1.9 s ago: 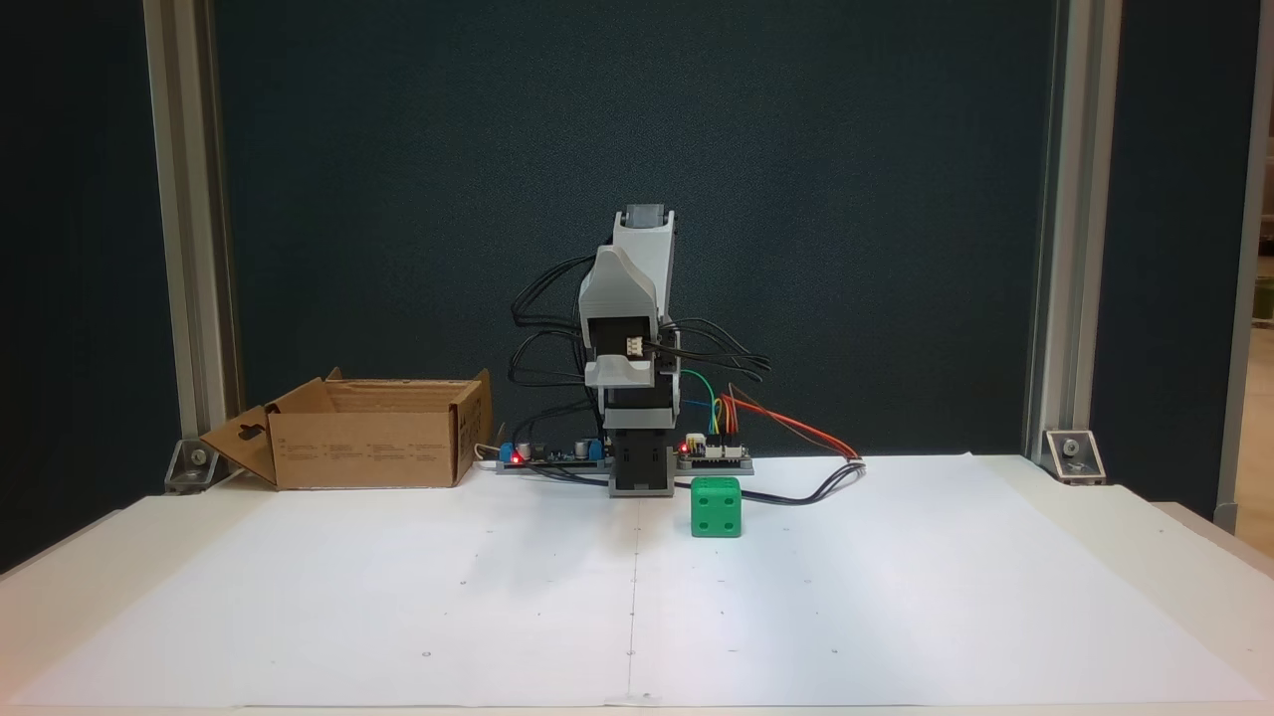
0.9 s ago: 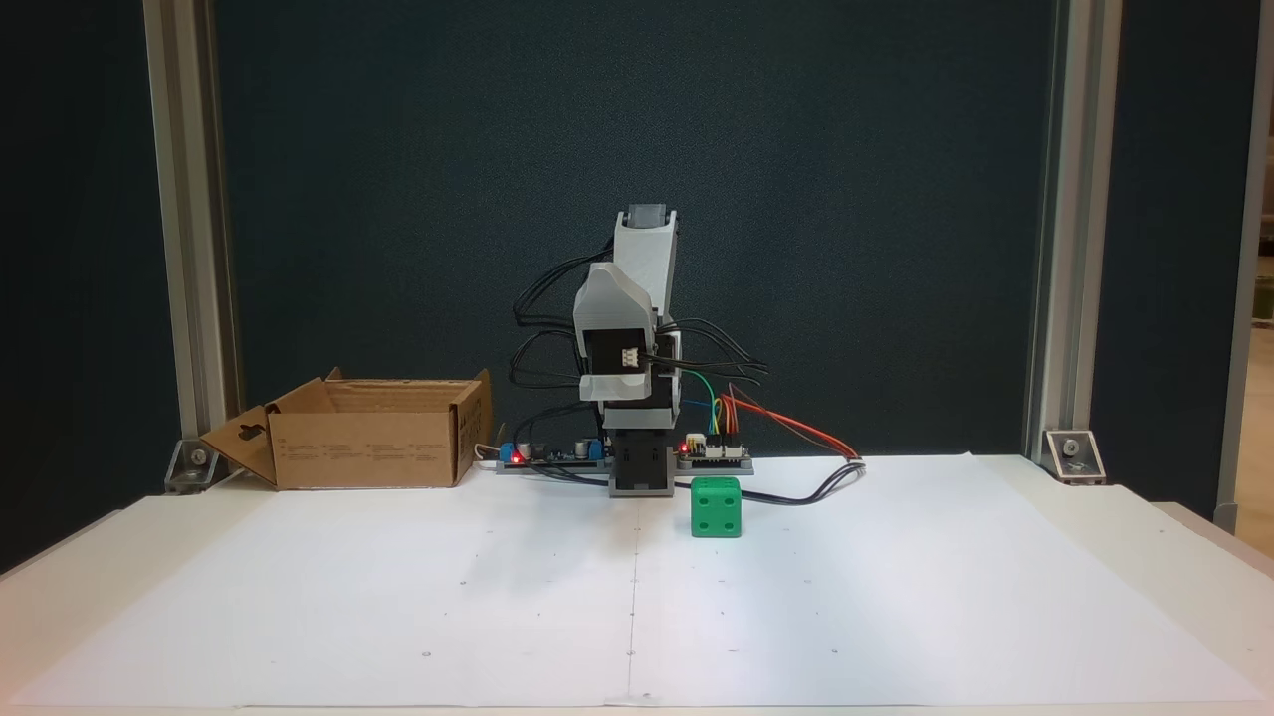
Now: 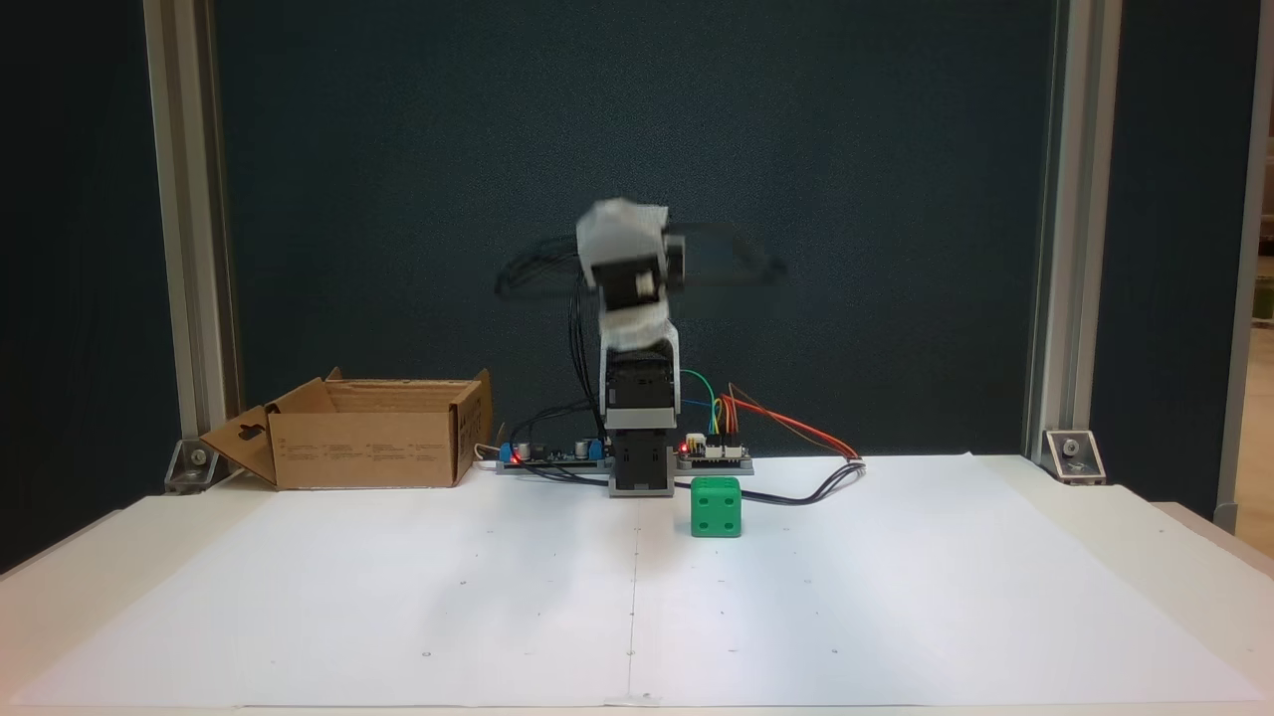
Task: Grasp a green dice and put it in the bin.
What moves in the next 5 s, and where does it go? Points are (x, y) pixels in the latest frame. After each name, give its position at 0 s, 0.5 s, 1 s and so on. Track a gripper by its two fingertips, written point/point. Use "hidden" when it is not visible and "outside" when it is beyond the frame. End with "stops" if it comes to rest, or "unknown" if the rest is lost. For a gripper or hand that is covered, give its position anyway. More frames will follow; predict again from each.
gripper: (623, 192)/(642, 286) (680, 432)/(692, 458) (716, 371)/(715, 383) (730, 423)/(722, 417) (750, 433)/(745, 425) (729, 453)/(727, 441) (737, 469)/(732, 454) (736, 491)/(732, 473) (732, 512)/(730, 492) (726, 531)/(727, 507) (725, 544)/(726, 519)

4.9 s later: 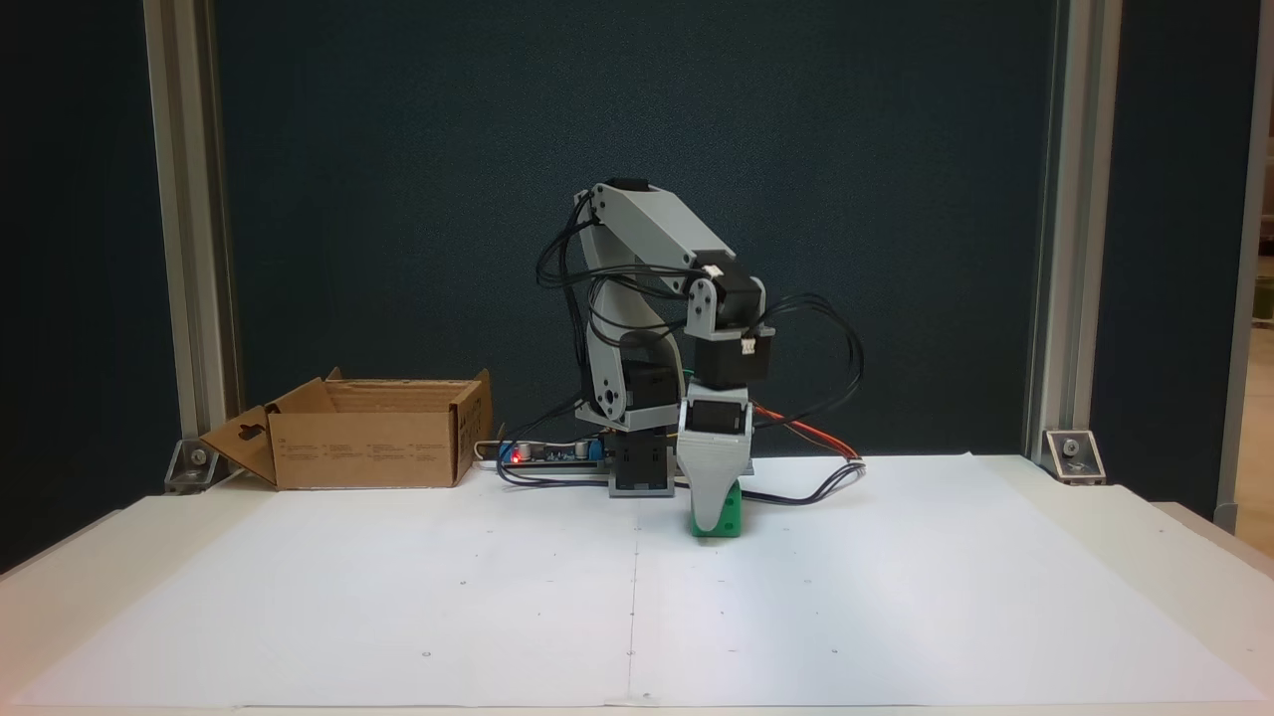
green dice: (717, 505) (715, 503) (733, 398) (615, 328) (468, 318) hidden hidden hidden hidden hidden hidden
gripper: (726, 540)/(727, 515) (730, 543)/(730, 531) (744, 437)/(748, 433) (581, 353)/(607, 359) (413, 332)/(446, 342) (343, 392)/(374, 399) (308, 390)/(370, 406) (263, 216)/(324, 281) (582, 300)/(602, 356) (611, 358)/(624, 423) (645, 372)/(652, 447)

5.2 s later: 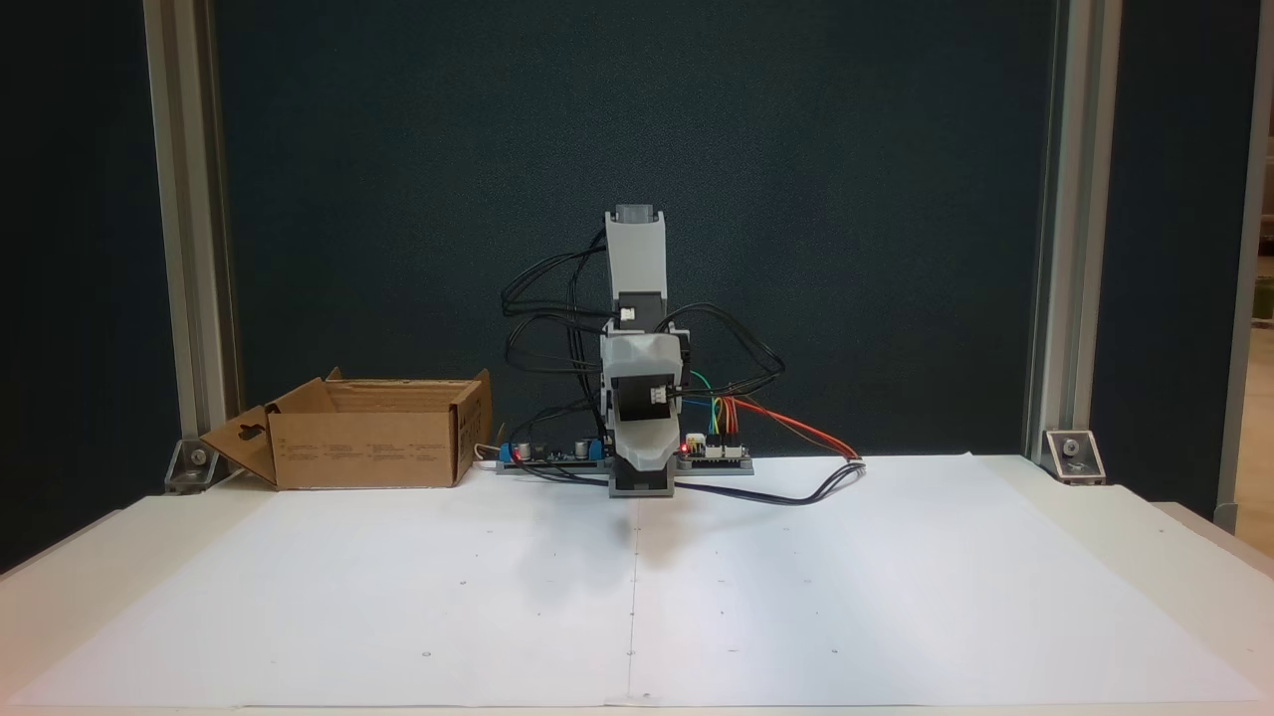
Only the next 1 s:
gripper: (656, 334)/(663, 417) (662, 290)/(660, 374) (661, 295)/(660, 378)

